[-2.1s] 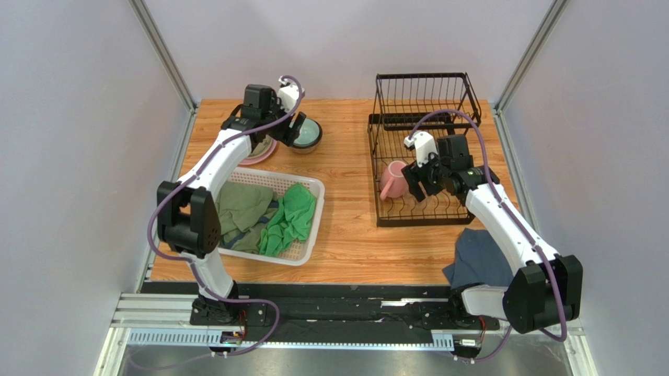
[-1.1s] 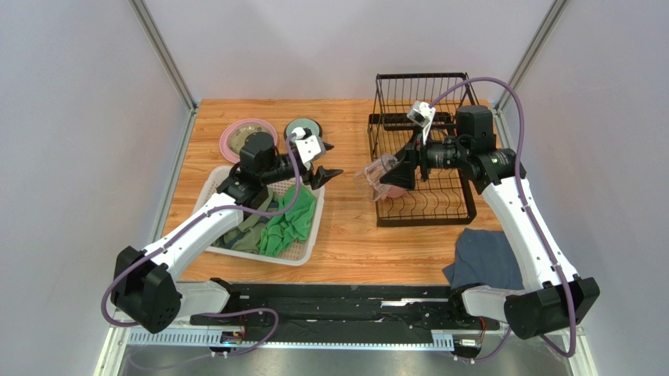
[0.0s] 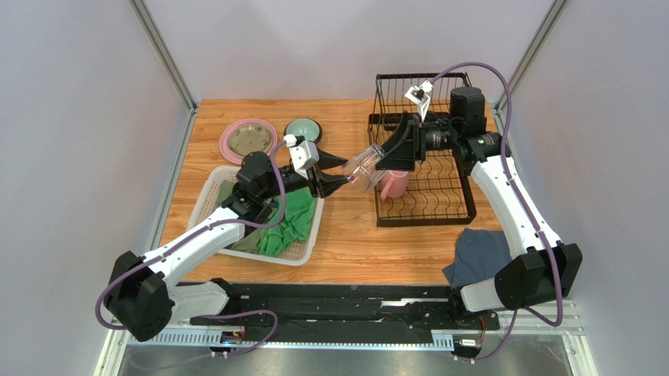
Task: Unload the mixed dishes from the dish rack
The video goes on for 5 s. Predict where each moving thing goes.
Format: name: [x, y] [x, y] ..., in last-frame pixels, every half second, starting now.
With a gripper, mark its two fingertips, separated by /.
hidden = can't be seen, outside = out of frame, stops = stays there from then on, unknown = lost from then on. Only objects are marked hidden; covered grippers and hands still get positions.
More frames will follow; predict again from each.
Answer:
clear drinking glass: [364, 167] [363, 170] [365, 174] [364, 175] [357, 164] [342, 138] [334, 148] [328, 155] [326, 158] [315, 163] [299, 163]
robot's left gripper: [349, 161]/[355, 177] [353, 164]/[355, 169] [353, 168]/[353, 168] [352, 171]/[352, 171] [342, 166]/[342, 166] [328, 131]/[328, 131] [326, 139]/[326, 139] [320, 148]/[320, 148] [319, 149]/[319, 149] [310, 154]/[310, 154] [291, 154]/[291, 154]
robot's right gripper: [375, 164]/[374, 154] [372, 168]/[371, 160] [373, 174]/[372, 169] [377, 171]/[377, 163] [386, 164]/[389, 154] [393, 162]/[408, 149] [399, 172]/[419, 161] [399, 178]/[419, 167] [398, 182]/[418, 171] stops

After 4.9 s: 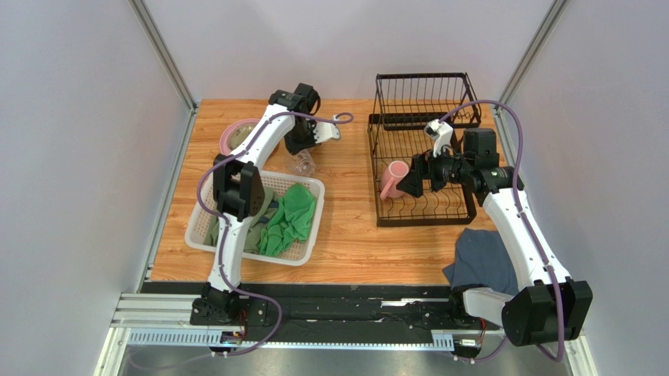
robot's left gripper: [295, 154]/[295, 154] [286, 154]/[286, 154] [288, 153]/[288, 153] [289, 151]/[289, 153] [290, 147]/[291, 153] [289, 136]/[293, 150] [282, 123]/[294, 146] [278, 125]/[296, 147] [277, 126]/[296, 148] stops
robot's right gripper: [397, 186]/[416, 175] [397, 187]/[416, 176] [397, 188]/[416, 176] [397, 188]/[415, 176] [397, 188]/[415, 176] [399, 189]/[418, 178] [391, 190]/[413, 179] [383, 184]/[408, 176] [386, 185]/[411, 178] [390, 190]/[413, 182] [394, 193]/[410, 187]

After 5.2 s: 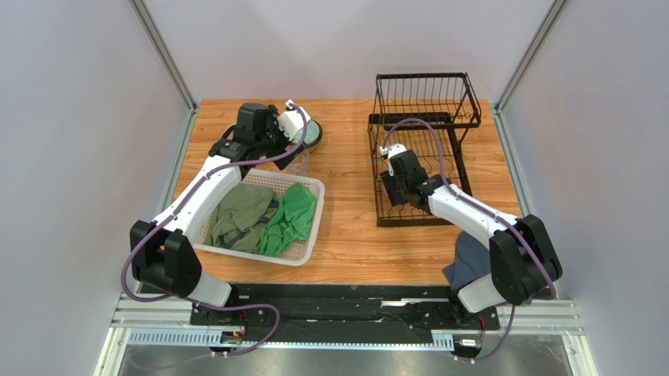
pink mug: [394, 184] [392, 183] [391, 182] [392, 181] [394, 179] [398, 173] [401, 166] [386, 162] [370, 155] [360, 153] [353, 154]
robot's left gripper: [273, 131]/[293, 154] [272, 133]/[292, 156] [272, 137]/[292, 159] [273, 136]/[292, 159] [273, 136]/[293, 159] [273, 136]/[293, 159] [277, 136]/[296, 158] [290, 140]/[309, 161] [305, 138]/[323, 164] [320, 140]/[337, 169] [327, 140]/[343, 165]
robot's right gripper: [394, 196]/[406, 191] [395, 198]/[405, 194] [398, 194]/[402, 192] [400, 193]/[403, 192] [406, 193]/[409, 192] [410, 190]/[413, 189] [415, 179]/[419, 178] [396, 175]/[400, 173] [380, 170]/[382, 170] [369, 166]/[370, 166] [365, 169]/[366, 169]

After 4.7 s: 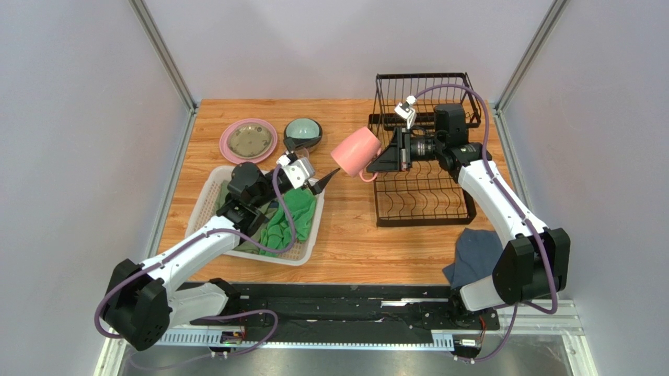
pink mug: [355, 153] [351, 155] [348, 158] [347, 159] [343, 151] [338, 137] [338, 138] [328, 155] stops
robot's left gripper: [323, 139]/[340, 168] [331, 141]/[344, 160] [337, 148]/[338, 149] [334, 152]/[335, 153] [330, 139]/[331, 141] [331, 125]/[331, 126] [337, 124]/[337, 126] [329, 143]/[329, 144] stops
robot's right gripper: [367, 168]/[368, 168] [363, 171]/[363, 171] [359, 175]/[359, 175] [358, 177]/[361, 176] [365, 174]/[370, 170] [370, 175]/[376, 168] [374, 177]/[381, 169] stops

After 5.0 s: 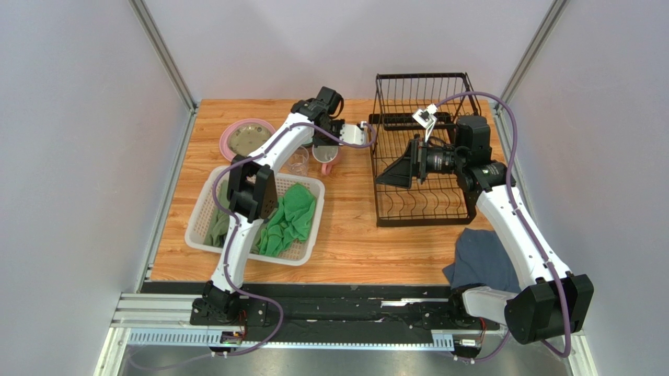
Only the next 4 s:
robot's left gripper: [328, 142]/[328, 144] [328, 138]/[328, 145] [330, 134]/[329, 143] [331, 130]/[330, 139] [332, 130]/[332, 140] [331, 114]/[332, 129] [309, 92]/[323, 115] [250, 105]/[277, 119] [221, 110]/[255, 120]
robot's right gripper: [376, 178]/[384, 171] [376, 178]/[384, 171] [376, 178]/[384, 170] [376, 180]/[384, 172] [377, 179]/[385, 171] [377, 180]/[386, 172] [384, 176]/[403, 166] [413, 148]/[445, 139] [437, 126]/[475, 123]

